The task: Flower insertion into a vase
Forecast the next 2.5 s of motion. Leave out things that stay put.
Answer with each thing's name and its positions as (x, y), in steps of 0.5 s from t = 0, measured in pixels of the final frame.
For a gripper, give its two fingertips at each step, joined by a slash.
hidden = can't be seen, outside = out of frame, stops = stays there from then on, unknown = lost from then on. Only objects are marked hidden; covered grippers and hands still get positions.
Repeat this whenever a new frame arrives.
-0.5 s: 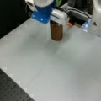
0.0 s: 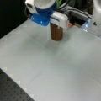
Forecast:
artificial flower with green stem: hidden (54, 17) (55, 17) (56, 19) (57, 26) (56, 28)
gripper: (44, 21)/(57, 27) (46, 18)/(60, 24) (48, 17)/(62, 23) (49, 18)/(63, 24) (50, 22)/(64, 28) (51, 25)/(65, 31)

